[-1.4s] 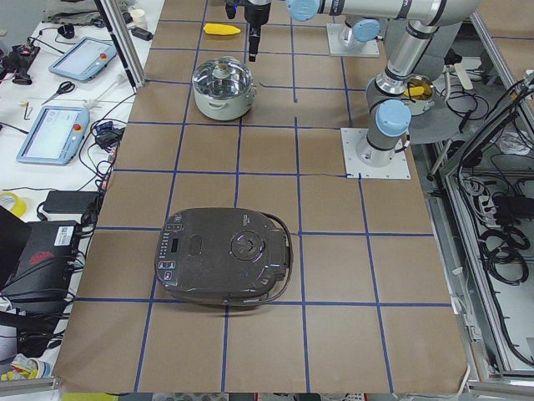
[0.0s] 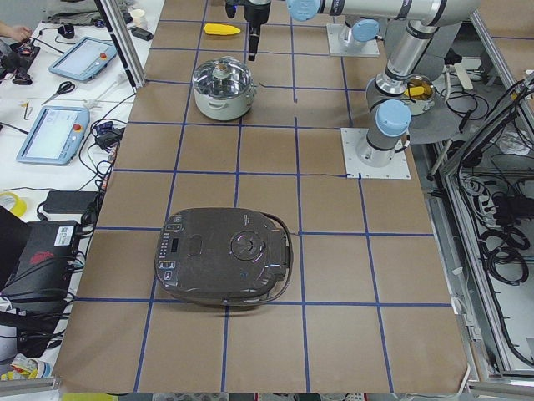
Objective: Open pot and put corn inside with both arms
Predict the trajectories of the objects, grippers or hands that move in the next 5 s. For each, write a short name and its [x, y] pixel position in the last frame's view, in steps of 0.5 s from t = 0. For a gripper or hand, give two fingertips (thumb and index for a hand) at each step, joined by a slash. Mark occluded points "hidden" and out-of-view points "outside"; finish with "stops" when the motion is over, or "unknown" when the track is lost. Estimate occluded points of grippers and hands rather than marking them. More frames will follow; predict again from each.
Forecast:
human hand: [27, 38]/[32, 35] [24, 43]/[26, 43] [21, 47]/[21, 50] [19, 49]/[18, 54] stops
robot's left gripper: [251, 62]/[252, 46] [250, 61]/[252, 45] [250, 61]/[251, 44] [251, 60]/[252, 44] [251, 60]/[252, 44] [252, 60]/[253, 44] [251, 65]/[251, 49] [229, 75]/[228, 59] [218, 72]/[219, 58] [218, 76]/[220, 62] [220, 78]/[221, 69]
robot's right gripper: outside outside [233, 3]/outside [224, 20]/[226, 9] [220, 32]/[222, 21] [220, 40]/[222, 30] [218, 39]/[220, 33] [217, 29]/[218, 24] [224, 12]/[225, 7] [229, 2]/[229, 2] [230, 5]/[230, 4]

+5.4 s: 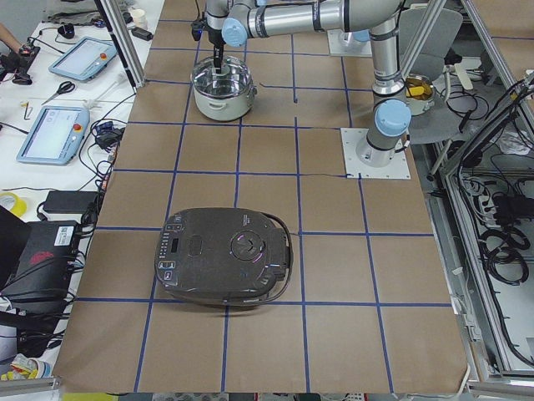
glass pot lid: [220, 74] [211, 94] [202, 114] [209, 144] [222, 167] [232, 170] stops
yellow corn cob: hidden hidden [233, 1] [230, 17] [225, 38] [222, 56] [220, 64] [220, 78] [220, 91] stops
robot's left gripper: [219, 75]/[220, 68] [208, 81]/[208, 73] [197, 110]/[200, 101] [204, 148]/[208, 138] [220, 167]/[223, 157] [230, 170]/[232, 160] [231, 170]/[234, 160] [227, 170]/[233, 152] [222, 138]/[230, 120] [233, 87]/[237, 71] [250, 61]/[251, 45]
robot's right gripper: [230, 7]/[230, 7] [230, 7]/[230, 7] [229, 14]/[229, 13] [226, 29]/[226, 29] [221, 53]/[221, 52] [217, 70]/[217, 70] [215, 78]/[216, 75] [215, 80]/[217, 69] [215, 70]/[217, 57] [218, 30]/[218, 17] outside

